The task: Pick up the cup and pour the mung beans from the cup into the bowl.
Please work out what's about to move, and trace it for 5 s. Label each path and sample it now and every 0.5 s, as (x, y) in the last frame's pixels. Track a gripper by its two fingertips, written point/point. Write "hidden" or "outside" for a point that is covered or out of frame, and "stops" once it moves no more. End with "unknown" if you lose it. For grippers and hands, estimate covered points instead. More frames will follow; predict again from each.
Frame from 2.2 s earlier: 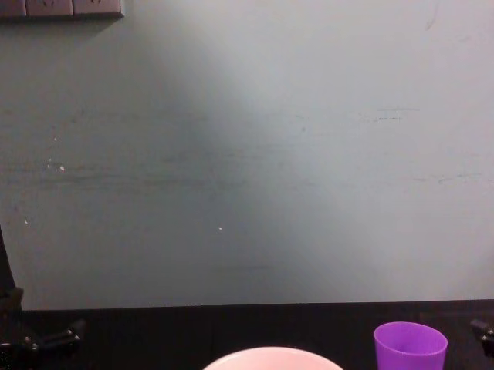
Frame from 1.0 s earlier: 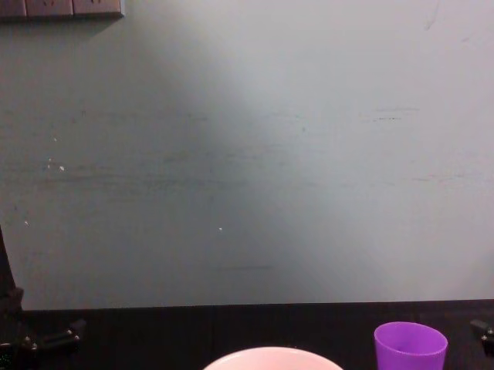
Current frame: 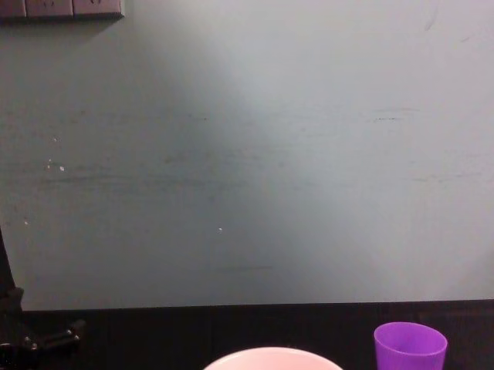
purple cup: (409, 365) (409, 365) (409, 365) (409, 365) (409, 365) (409, 365) (409, 364) (409, 364) (408, 363) (411, 356) (418, 332)
robot's right gripper: outside outside outside/(460, 352) (394, 367)/(439, 338) (378, 363)/(423, 335) (374, 363)/(420, 335) (372, 358)/(418, 331) (369, 358)/(415, 332) (371, 357)/(413, 333) (374, 354)/(409, 334) (382, 321)/(416, 301)

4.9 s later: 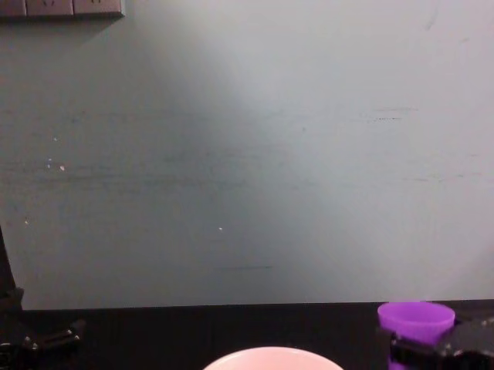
purple cup: (415, 347) (433, 274) (450, 211) (457, 194) stops
robot's right gripper: (379, 336)/(414, 316) (391, 252)/(425, 236) (411, 180)/(446, 167) (415, 170)/(451, 157) stops

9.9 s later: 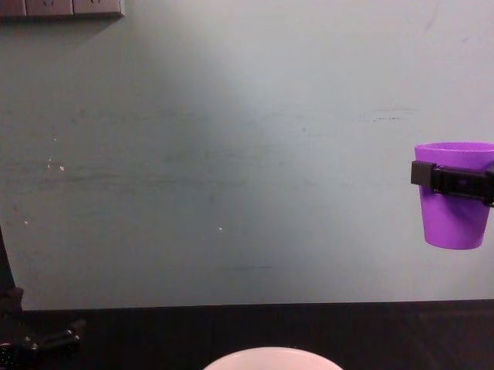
purple cup: (457, 195) (457, 195) (451, 197) (421, 206) (391, 216) (364, 229) (349, 257) (341, 271) (336, 280) (331, 290) (329, 298)
mung beans: hidden hidden hidden hidden hidden hidden (357, 279) (350, 285) (343, 293) (335, 304) (328, 317)
robot's right gripper: (415, 170)/(451, 157) (415, 170)/(451, 157) (415, 170)/(451, 157) (415, 168)/(450, 156) (365, 176)/(399, 159) (324, 229)/(354, 198) (321, 285)/(338, 232) (323, 299)/(326, 240) (321, 310)/(316, 250) (311, 319)/(301, 259) (312, 335)/(296, 275)

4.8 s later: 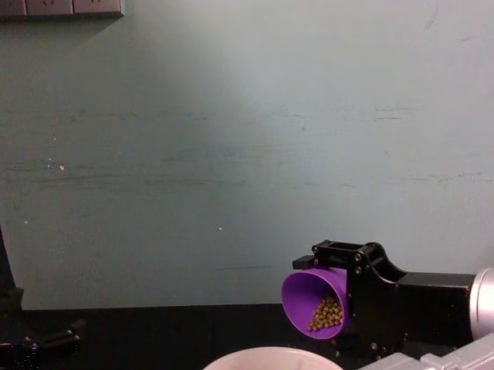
purple cup: (329, 296) (329, 300) (329, 297) (329, 290) (328, 281) (335, 271) (355, 255) (377, 259) (385, 267) (388, 280) (396, 313)
mung beans: (330, 313) (323, 323) (321, 327) (315, 333) hidden hidden hidden hidden hidden hidden hidden
robot's right gripper: (311, 330)/(297, 270) (312, 334)/(296, 276) (315, 332)/(296, 276) (313, 325)/(291, 273) (312, 315)/(285, 271) (315, 309)/(289, 265) (341, 281)/(343, 223) (346, 264)/(377, 228) (352, 250)/(385, 230) (351, 252)/(383, 231) (364, 296)/(391, 276)

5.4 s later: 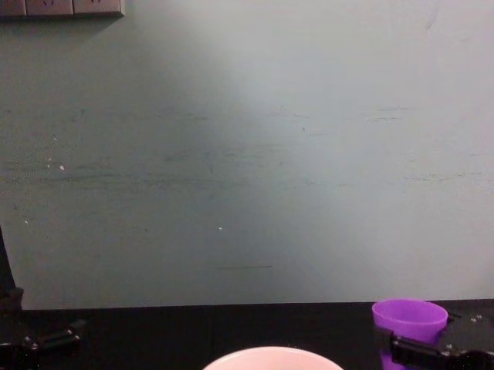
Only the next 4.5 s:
purple cup: (408, 345) (405, 357) (405, 361) (406, 362) (408, 362) stops
robot's right gripper: (377, 333)/(403, 310) (376, 353)/(402, 327) (374, 358)/(400, 332) (371, 363)/(405, 328) (372, 354)/(406, 320) (386, 298)/(422, 272) (416, 260)/(463, 246) (441, 253)/outside (444, 265)/outside (444, 263)/outside

